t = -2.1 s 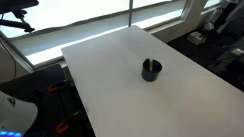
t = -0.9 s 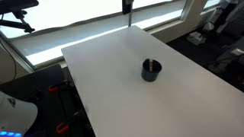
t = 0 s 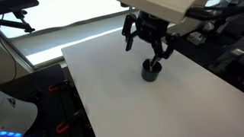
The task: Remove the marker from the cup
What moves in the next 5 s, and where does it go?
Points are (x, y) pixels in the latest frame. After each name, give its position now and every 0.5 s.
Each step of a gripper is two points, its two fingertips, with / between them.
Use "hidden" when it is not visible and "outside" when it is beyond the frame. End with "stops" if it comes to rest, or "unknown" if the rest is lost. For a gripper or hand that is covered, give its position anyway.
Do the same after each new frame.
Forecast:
gripper: (152, 64)/(129, 51) (158, 69)/(133, 58) (171, 77)/(147, 68) (182, 71)/(159, 67) (175, 57)/(154, 56) (176, 59)/(155, 57) (175, 63)/(157, 61) (171, 63)/(153, 61) (168, 64)/(154, 62) (167, 62)/(152, 60) (164, 61)/(151, 59)

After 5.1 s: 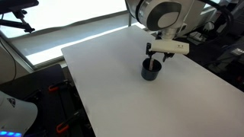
marker with orange cap: (151, 68) (151, 68) (152, 67) (154, 65) (155, 65) (155, 63) (157, 57) (156, 50) (151, 45) (146, 43) (143, 48)
gripper: (163, 61)/(151, 59) (163, 61)/(151, 59) (160, 61)/(151, 60) (158, 60)/(155, 60) (158, 60)/(155, 60) (159, 59)/(156, 58) (161, 52)/(158, 51) (159, 46)/(156, 45) (153, 40)/(150, 40) (148, 40)/(146, 39) (144, 43)/(142, 43)

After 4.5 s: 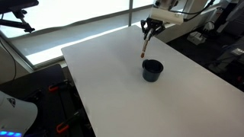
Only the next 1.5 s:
marker with orange cap: (146, 43) (142, 48) (139, 54) (136, 62)
gripper: (148, 40)/(145, 39) (144, 44)/(141, 43) (140, 50)/(138, 49) (141, 52)/(137, 50)

